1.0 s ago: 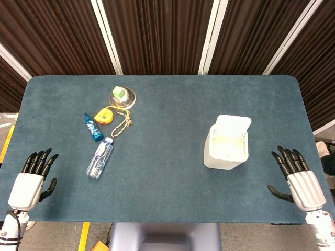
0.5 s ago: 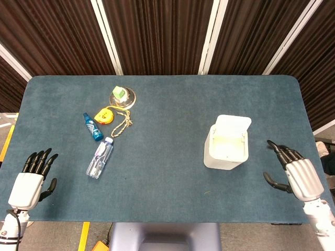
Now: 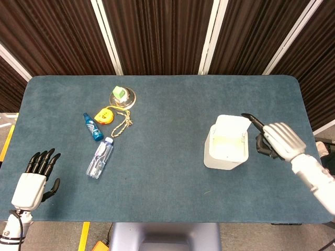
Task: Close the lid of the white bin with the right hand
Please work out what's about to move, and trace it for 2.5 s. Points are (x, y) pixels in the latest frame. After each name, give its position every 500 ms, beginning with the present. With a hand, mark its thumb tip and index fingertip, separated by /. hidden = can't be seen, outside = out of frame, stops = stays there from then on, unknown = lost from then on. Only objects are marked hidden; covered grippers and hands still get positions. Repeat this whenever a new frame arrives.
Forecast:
white bin lid: (232, 125) (232, 125) (231, 126) (231, 131) (229, 139) (228, 143)
right hand: (260, 136)/(242, 114) (250, 118)/(234, 102) (244, 125)/(228, 113) (248, 135)/(232, 124) (250, 152)/(231, 142) (245, 164)/(228, 153)

